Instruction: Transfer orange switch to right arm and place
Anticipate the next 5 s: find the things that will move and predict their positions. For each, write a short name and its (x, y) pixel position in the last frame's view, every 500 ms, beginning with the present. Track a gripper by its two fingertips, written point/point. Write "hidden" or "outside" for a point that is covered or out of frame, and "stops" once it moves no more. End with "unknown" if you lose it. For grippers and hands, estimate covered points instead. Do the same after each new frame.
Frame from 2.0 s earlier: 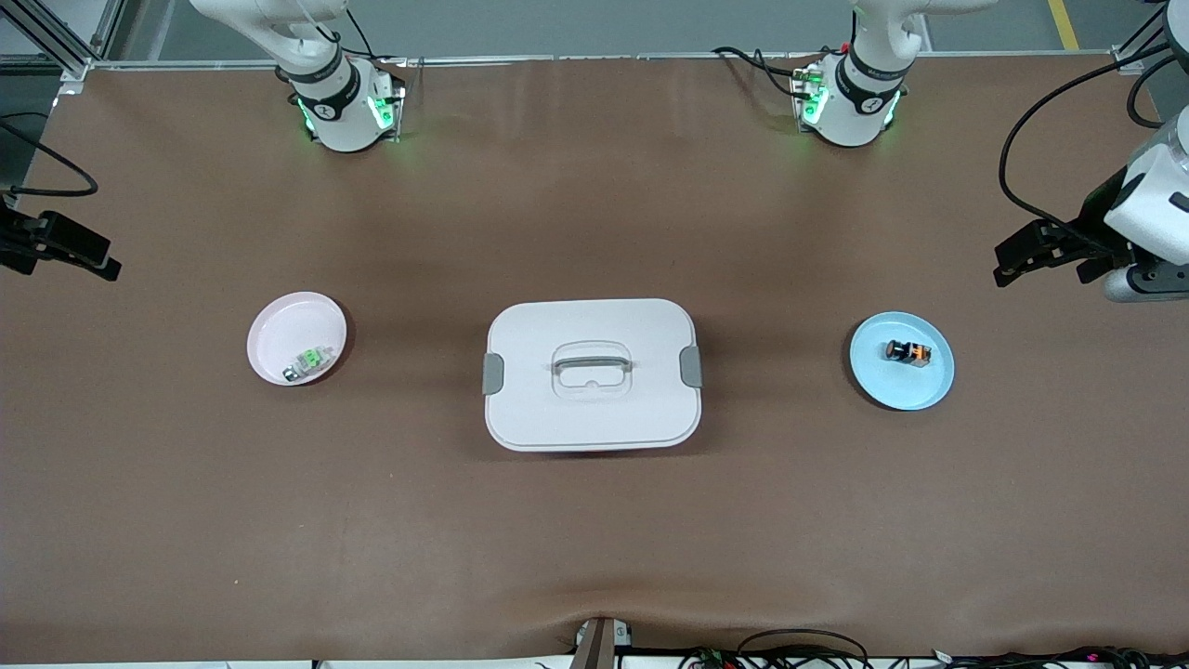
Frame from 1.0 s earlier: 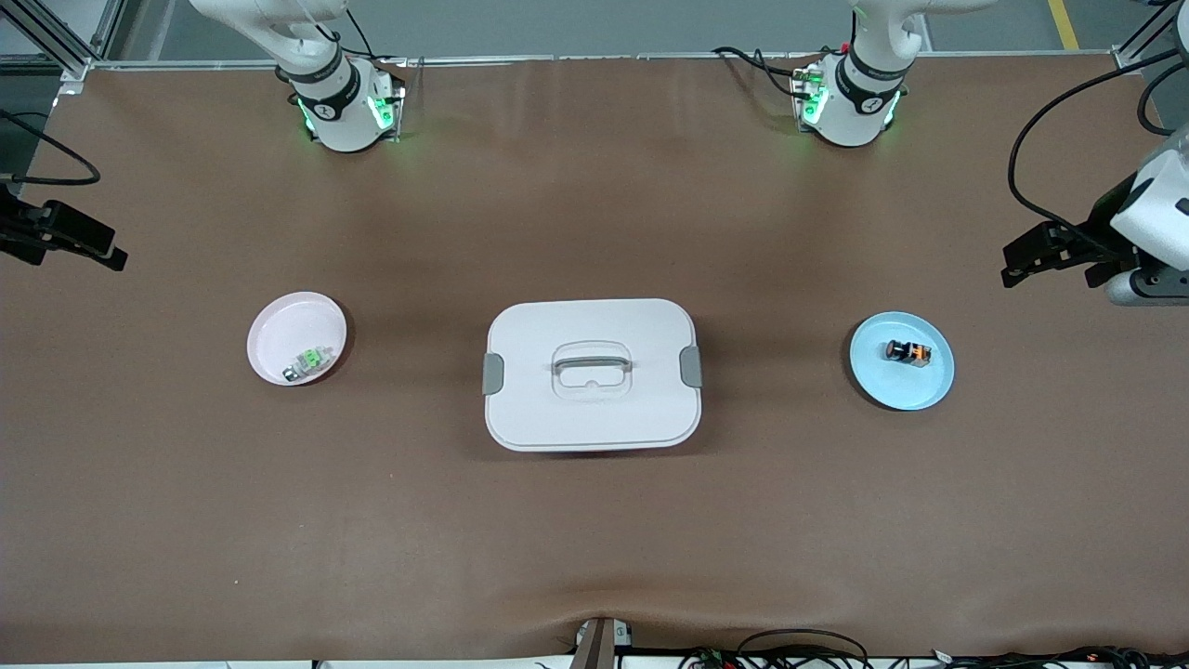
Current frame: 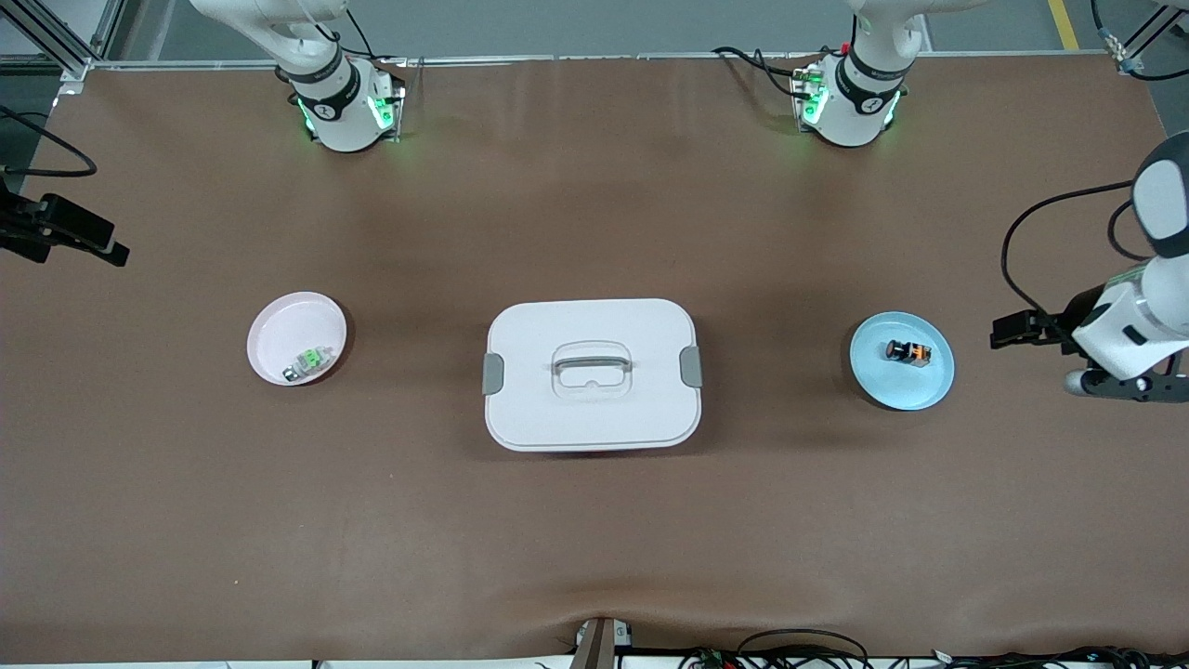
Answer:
orange and black switch: (909, 353) (909, 353) (909, 353) (909, 353) (908, 353) (905, 349) (905, 348) (905, 347) (910, 342) (950, 307) (952, 299)
robot's left gripper: (994, 343)/(1059, 348) (944, 354)/(1001, 359) (912, 347)/(964, 354) (897, 350)/(946, 361) (886, 348)/(933, 359) (884, 345)/(931, 357) (884, 345)/(926, 356) (887, 347)/(922, 356) (893, 346)/(929, 355) (935, 306)/(975, 312) (947, 294)/(987, 287)
robot's right gripper: (49, 255)/(123, 258) (38, 259)/(115, 255) (36, 259)/(112, 255) (35, 259)/(112, 255) (34, 259)/(111, 255) (33, 259)/(111, 255) (30, 260)/(108, 256) (30, 260)/(108, 256) (28, 260)/(105, 257) (26, 260)/(104, 258) (31, 284)/(106, 284)

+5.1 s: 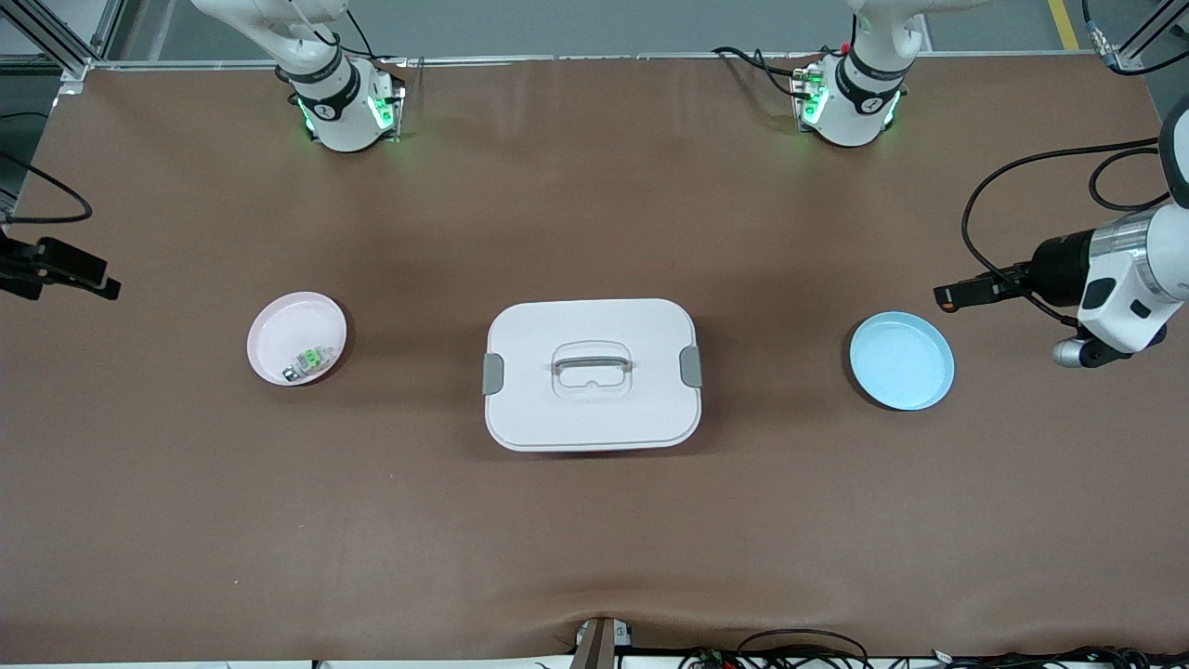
orange and black switch: (951, 297) (865, 281) (779, 264) (643, 228) (548, 212) (520, 204) (510, 196) (499, 189) (497, 188) (494, 190) (478, 201)
robot's left gripper: (936, 296)/(973, 284) (868, 295)/(895, 267) (768, 302)/(780, 256) (627, 272)/(631, 220) (537, 254)/(534, 204) (499, 247)/(498, 200) (494, 238)/(493, 190) stops
robot's right gripper: (42, 293)/(115, 293) (65, 303)/(135, 302) (145, 300)/(203, 295) (196, 263)/(238, 253) (287, 206)/(333, 190) (389, 196)/(431, 175) (456, 219)/(500, 201) (472, 225)/(517, 206) (480, 226)/(520, 208) (497, 221)/(519, 211) (496, 223)/(518, 213)

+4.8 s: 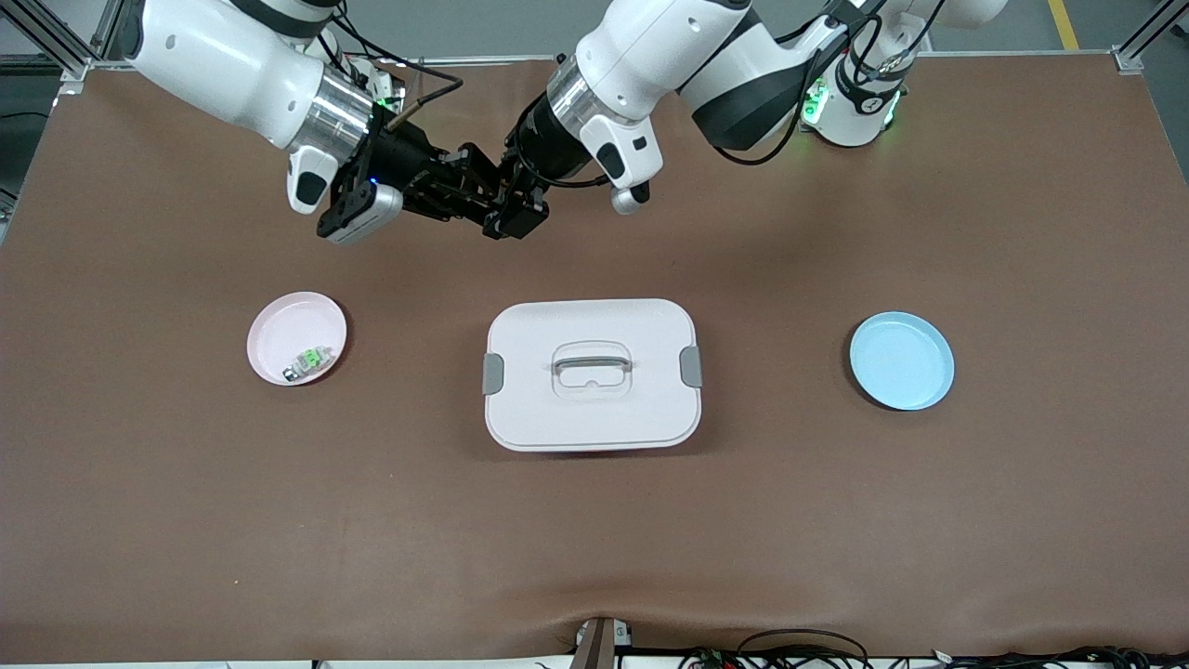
orange and black switch: (492, 190) (447, 224) (341, 257) (217, 277) (205, 301) (221, 317) (237, 332) (264, 340) (288, 341) (297, 334) (294, 332)
robot's left gripper: (489, 233)/(492, 187) (495, 240)/(499, 182) (545, 267)/(559, 213) (636, 276)/(679, 239) (815, 303)/(872, 287) (970, 309)/(1026, 298) (1013, 309)/(1077, 301) (1012, 320)/(1077, 312) (1006, 309)/(1075, 303) (1003, 292)/(1075, 288) (1028, 263)/(1105, 260)
robot's right gripper: (497, 221)/(518, 211) (469, 226)/(491, 213) (336, 263)/(358, 245) (217, 288)/(237, 265) (202, 319)/(217, 293) (206, 342)/(219, 319) (227, 350)/(238, 330) (266, 353)/(276, 335) (291, 354)/(298, 336) (298, 345)/(306, 327) (294, 343)/(302, 326)

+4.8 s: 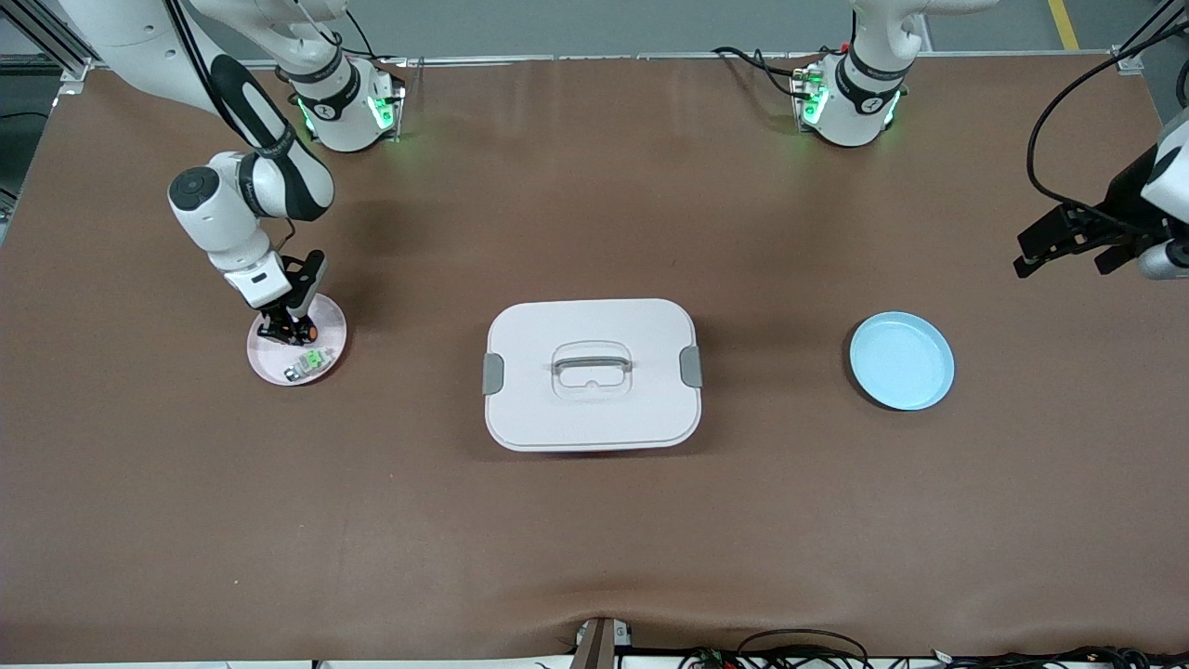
robot's left gripper: (1019, 273)/(1094, 270) (1021, 252)/(1099, 250) (992, 262)/(1068, 260) stops
robot's right gripper: (296, 344)/(304, 326) (288, 345)/(301, 319) (283, 349)/(304, 312) (278, 347)/(301, 306) (244, 328)/(276, 285) (208, 295)/(258, 267) (189, 272)/(249, 257) (88, 239)/(160, 227) (36, 249)/(114, 241) (58, 239)/(133, 233) (57, 237)/(134, 228)

